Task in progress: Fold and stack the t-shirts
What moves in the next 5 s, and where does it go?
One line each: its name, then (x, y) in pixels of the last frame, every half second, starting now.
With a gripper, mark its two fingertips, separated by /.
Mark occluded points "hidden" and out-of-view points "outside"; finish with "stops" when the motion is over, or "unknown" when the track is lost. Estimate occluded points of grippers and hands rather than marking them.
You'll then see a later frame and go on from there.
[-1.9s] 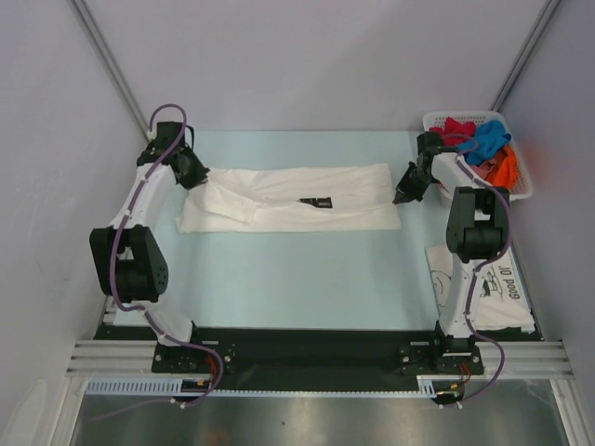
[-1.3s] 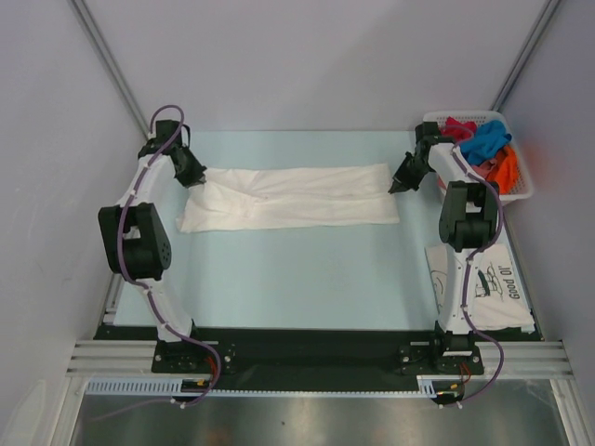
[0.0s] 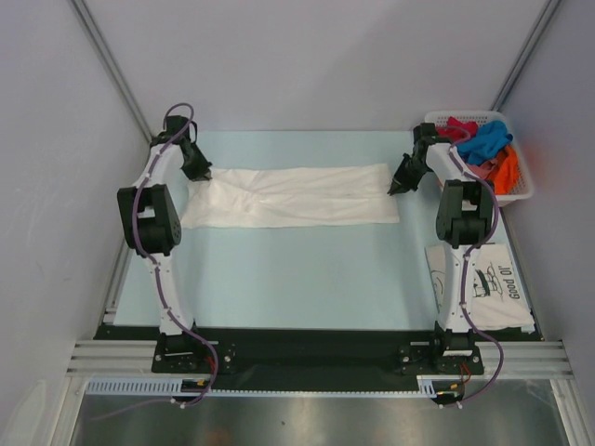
white t-shirt: (289, 198) (289, 198) (289, 198) (289, 198) (289, 198) (289, 198) (289, 198) (279, 213) (266, 233) (263, 238) (263, 238)
robot's left gripper: (208, 178)/(209, 178) (187, 194)/(195, 188) (203, 223)/(207, 220) (176, 233)/(192, 220) (186, 253)/(200, 232) (187, 243)/(194, 224) (187, 231)/(189, 226) (184, 197)/(184, 197) (200, 155)/(200, 155) (168, 163)/(178, 153) (187, 185)/(199, 173)
robot's right gripper: (391, 193)/(392, 194) (394, 188)/(402, 192) (378, 210)/(383, 212) (392, 222)/(402, 227) (370, 233)/(388, 230) (379, 227)/(391, 221) (383, 221)/(384, 221) (361, 255)/(361, 255) (272, 324)/(272, 323) (272, 298)/(281, 286) (338, 281)/(347, 279)

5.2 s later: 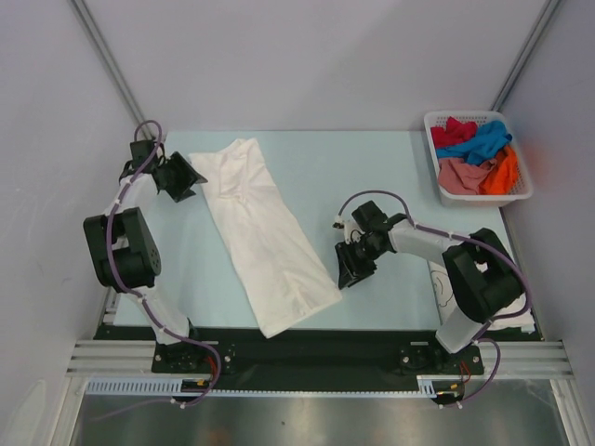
white t-shirt: (263, 238) (263, 238) (270, 245) (272, 248) (272, 248) (272, 248) (276, 247) (287, 243) (295, 236) (299, 233) (299, 233)
robot's left gripper: (195, 192)/(206, 181) (195, 180)/(206, 168) (194, 179)/(205, 168) (198, 179)/(207, 169) (203, 184)/(211, 171) (206, 177)/(212, 166) (221, 163)/(222, 162) (265, 152)/(266, 151) (282, 136)/(283, 134) (265, 143)/(270, 130) (238, 202)/(252, 193)
robot's right gripper: (340, 287)/(347, 285) (337, 291)/(339, 291) (340, 318)/(346, 317) (313, 208)/(323, 209) (281, 173)/(289, 177) (273, 174)/(276, 176) (282, 174)/(282, 174) (329, 167)/(329, 167) (339, 167)/(339, 167) (336, 163)/(338, 164) (366, 185)/(373, 190)

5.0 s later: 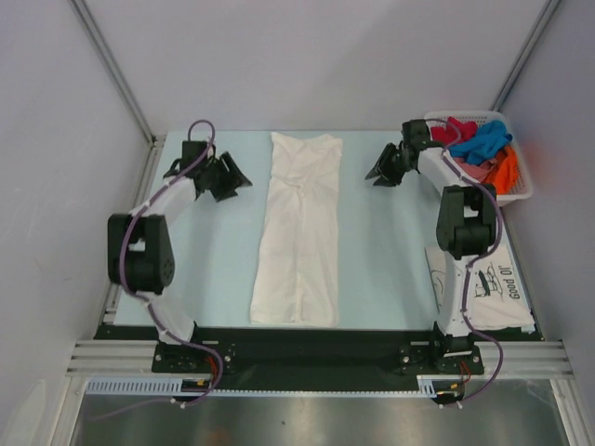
white t-shirt: (299, 233) (299, 233) (299, 233) (299, 233) (299, 233) (299, 233) (299, 233) (300, 234) (303, 235) (306, 216) (306, 201)
robot's left gripper: (238, 194)/(251, 185) (238, 293)/(256, 286) (239, 321)/(255, 315) (243, 316)/(256, 310) (244, 315)/(257, 309) (245, 316)/(255, 311) (250, 315)/(257, 312) (254, 313)/(254, 313) (262, 315)/(262, 315) (272, 295)/(272, 295) (277, 198)/(277, 198)
robot's right gripper: (366, 179)/(373, 185) (340, 287)/(351, 291) (337, 316)/(346, 321) (336, 313)/(345, 319) (335, 311)/(344, 316) (336, 316)/(344, 321) (334, 317)/(341, 322) (335, 324)/(335, 324) (343, 325)/(343, 325) (351, 297)/(351, 297) (340, 206)/(340, 206)

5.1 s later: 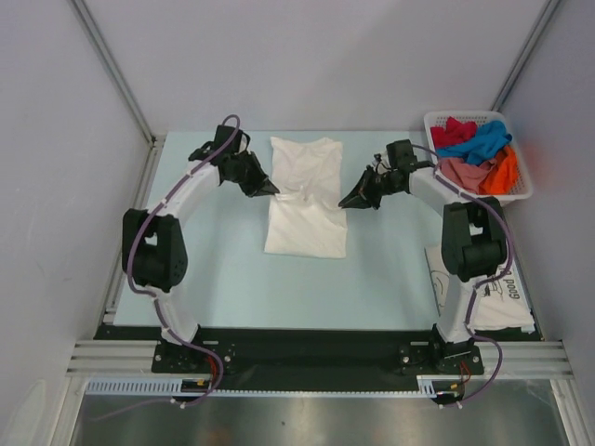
robot's left gripper: (277, 192)/(277, 192) (275, 199)/(275, 199) (274, 198)/(274, 198) (276, 196)/(276, 196) (280, 198)/(280, 198) (262, 199)/(271, 192) (270, 194)/(278, 190) (296, 219)/(302, 216) (285, 177)/(292, 173) (287, 206)/(292, 204) (274, 241)/(277, 239)
robot's right gripper: (341, 206)/(341, 206) (344, 197)/(344, 197) (345, 199)/(345, 199) (344, 201)/(344, 201) (341, 198)/(341, 198) (342, 193)/(344, 196) (352, 190)/(356, 194) (318, 214)/(318, 214) (317, 182)/(317, 182) (320, 213)/(320, 213) (335, 243)/(335, 243)

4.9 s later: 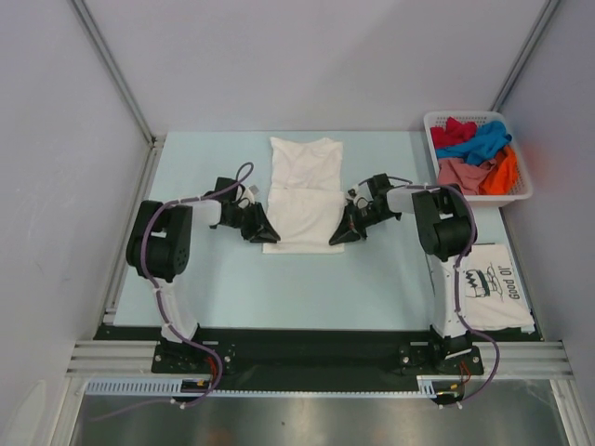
robot's left gripper: (276, 241)/(279, 239) (271, 234)/(277, 230) (274, 253)/(278, 249) (279, 217)/(284, 213) (284, 197)/(288, 192) (258, 202)/(266, 194) (255, 231)/(269, 221) (258, 265)/(269, 249) (263, 260)/(267, 245) (266, 254)/(268, 243) (269, 248)/(269, 248)
robot's right gripper: (331, 243)/(331, 243) (338, 237)/(338, 237) (327, 256)/(327, 256) (334, 225)/(334, 225) (323, 204)/(323, 204) (344, 197)/(347, 201) (350, 244)/(356, 250) (342, 258)/(348, 265) (341, 252)/(344, 261) (342, 246)/(344, 254) (342, 250)/(342, 250)

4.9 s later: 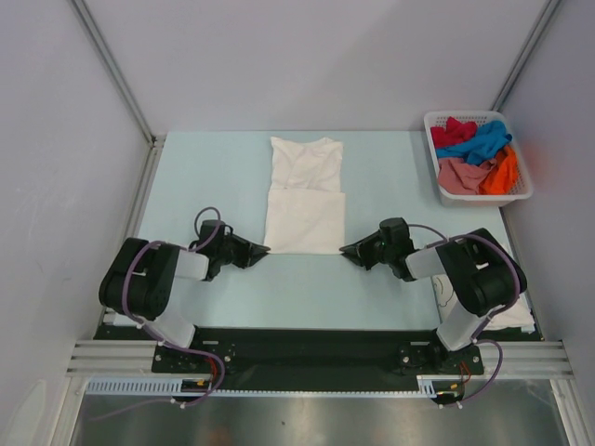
white t-shirt: (306, 197) (307, 205) (314, 229) (314, 208) (312, 195) (313, 190) stops
robot's left gripper: (268, 251)/(268, 249) (268, 256)/(268, 256) (271, 283)/(271, 283) (279, 215)/(279, 215) (276, 163)/(276, 163) (281, 162)/(281, 162) (273, 159)/(275, 155) (275, 151)/(280, 144) (295, 171)/(297, 165) (270, 164)/(274, 157) (311, 189)/(315, 185)
robot's right gripper: (342, 249)/(343, 251) (347, 252)/(347, 252) (357, 280)/(357, 280) (356, 210)/(356, 210) (350, 169)/(350, 169) (351, 169)/(351, 169) (347, 152)/(348, 155) (354, 148)/(356, 151) (324, 168)/(324, 168) (348, 159)/(348, 159) (321, 171)/(321, 171)

